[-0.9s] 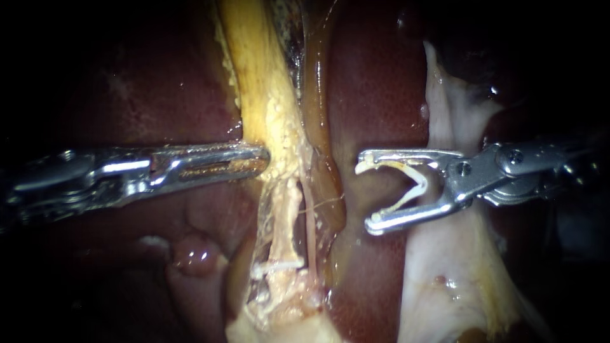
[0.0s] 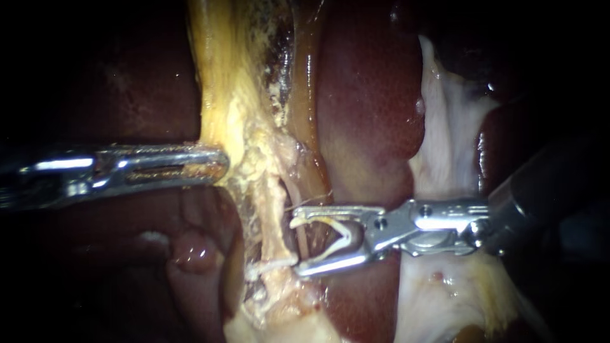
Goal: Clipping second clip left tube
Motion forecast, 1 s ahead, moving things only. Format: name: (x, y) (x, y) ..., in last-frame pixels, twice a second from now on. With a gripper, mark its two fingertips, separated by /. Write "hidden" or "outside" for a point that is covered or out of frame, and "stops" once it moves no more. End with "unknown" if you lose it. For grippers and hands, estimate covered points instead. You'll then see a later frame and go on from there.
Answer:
white surgical clip: (324, 241) (304, 246) (283, 262)
right gripper: (292, 212)/(296, 272) (278, 221)/(277, 277) (266, 238)/(256, 295)

